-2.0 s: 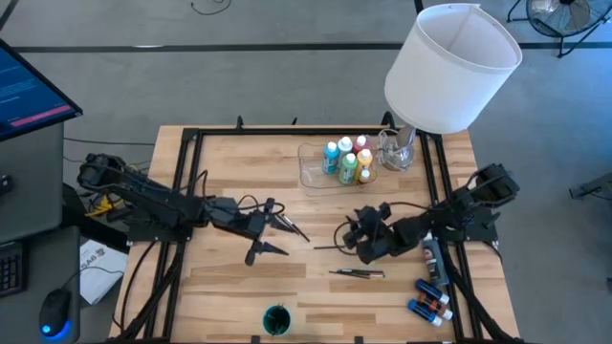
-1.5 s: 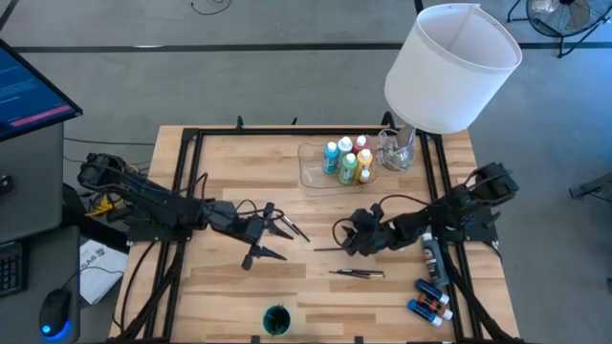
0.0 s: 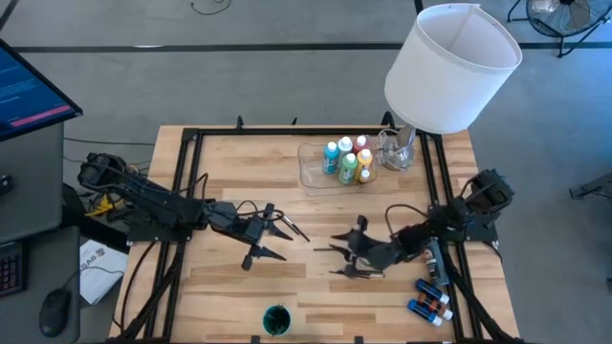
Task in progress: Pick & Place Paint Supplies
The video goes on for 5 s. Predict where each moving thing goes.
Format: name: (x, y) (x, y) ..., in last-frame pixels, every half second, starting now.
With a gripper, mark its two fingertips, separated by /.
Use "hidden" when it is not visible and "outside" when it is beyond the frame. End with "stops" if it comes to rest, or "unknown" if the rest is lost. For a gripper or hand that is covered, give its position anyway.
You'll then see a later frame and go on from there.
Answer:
robot's left gripper: (291, 245)/(287, 256) (291, 245)/(287, 256) (291, 245)/(287, 256) (291, 245)/(287, 256) (291, 245)/(287, 256) (292, 244)/(288, 255) (294, 236)/(291, 247) (295, 232)/(293, 243) (297, 223)/(295, 235) stops
robot's right gripper: (329, 243)/(331, 237) (348, 240)/(348, 239) (343, 244)/(343, 243) (344, 245)/(344, 241) (338, 255)/(339, 248) (338, 268)/(338, 256) (346, 263)/(345, 251) (350, 259)/(349, 248) (349, 252)/(348, 244) stops

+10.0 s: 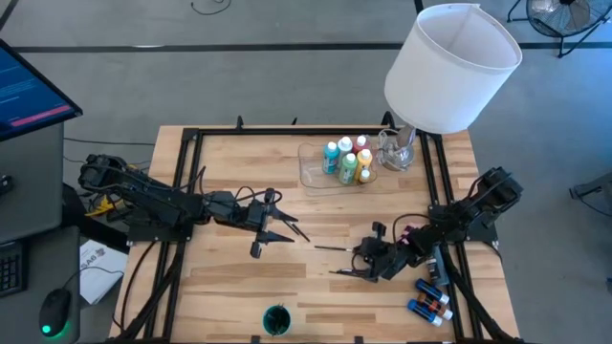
thin black paintbrush: (336, 248) (337, 245) (337, 243) (337, 242) (334, 239) (331, 238) (325, 243) (316, 251) stops
robot's left gripper: (297, 225)/(294, 237) (297, 225)/(294, 237) (297, 225)/(294, 237) (297, 226)/(294, 237) (293, 220)/(293, 230) (282, 210)/(283, 219) (276, 213)/(277, 222) (268, 214)/(269, 223) stops
robot's right gripper: (356, 247)/(357, 245) (356, 246)/(357, 246) (360, 247)/(360, 247) (356, 245)/(356, 245) (354, 246)/(354, 246) (353, 235)/(353, 235) (335, 248)/(335, 248) stops

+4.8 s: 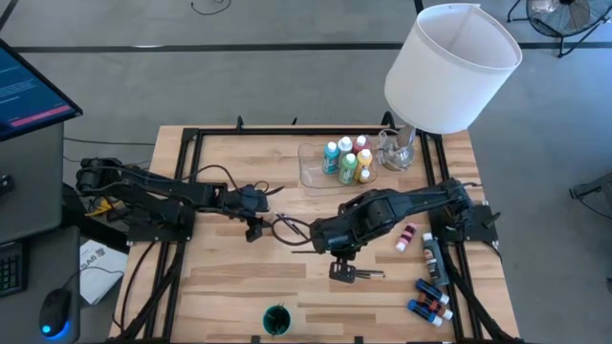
thin black paintbrush: (314, 252) (314, 252) (314, 252) (326, 262) (327, 279) (324, 296) (321, 314) (312, 326) (300, 324) (293, 320) (288, 307)
robot's left gripper: (269, 214)/(270, 223) (270, 211)/(272, 220) (282, 216)/(283, 226) (282, 216)/(283, 226) (282, 216)/(283, 226) (282, 216)/(283, 226) (282, 217)/(283, 226) (278, 219)/(279, 228) (276, 229)/(276, 238) (264, 230)/(264, 239) (263, 230)/(264, 239)
robot's right gripper: (335, 252)/(335, 252) (335, 251)/(335, 251) (336, 252)/(336, 252) (339, 260)/(339, 260) (345, 274)/(345, 274) (356, 291)/(356, 291) (351, 309)/(351, 309) (335, 330)/(335, 330) (321, 317)/(321, 317) (315, 322)/(315, 322) (308, 304)/(308, 304)

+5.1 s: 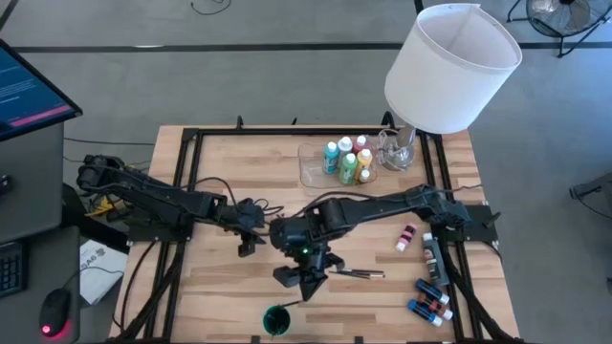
thin black paintbrush: (287, 305) (289, 310) (287, 310) (286, 311) (286, 312) (288, 317) (289, 321) (286, 312) (286, 321) (285, 326) (282, 321)
robot's right gripper: (306, 301)/(306, 301) (310, 305)/(310, 305) (308, 305)/(308, 305) (308, 309)/(308, 309) (303, 307)/(303, 307) (305, 314)/(305, 314) (306, 319)/(306, 319) (305, 312)/(305, 312) (306, 316)/(306, 316) (302, 322)/(302, 322) (301, 319)/(301, 319)

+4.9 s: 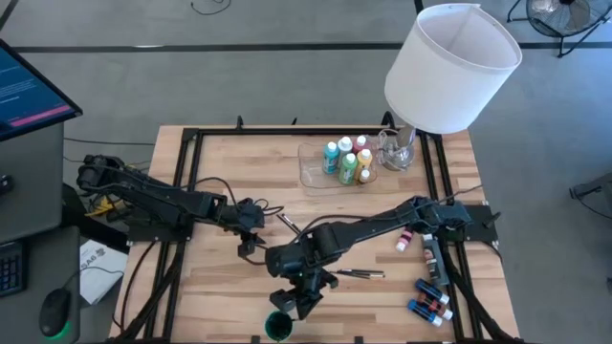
robot's left gripper: (263, 230)/(263, 239) (263, 230)/(263, 239) (263, 230)/(263, 239) (264, 230)/(264, 239) (257, 235)/(258, 244) (243, 262)/(243, 271) (248, 299)/(245, 308) (246, 339)/outside outside outside outside
robot's right gripper: (302, 320)/(302, 320) (299, 320)/(303, 318) (291, 316)/(296, 312) (303, 280)/(306, 273) (317, 266)/(318, 257) (322, 281)/(323, 272) (322, 271)/(321, 262) (323, 268)/(321, 259) (324, 272)/(322, 263) (328, 291)/(325, 282) (329, 292)/(326, 283)

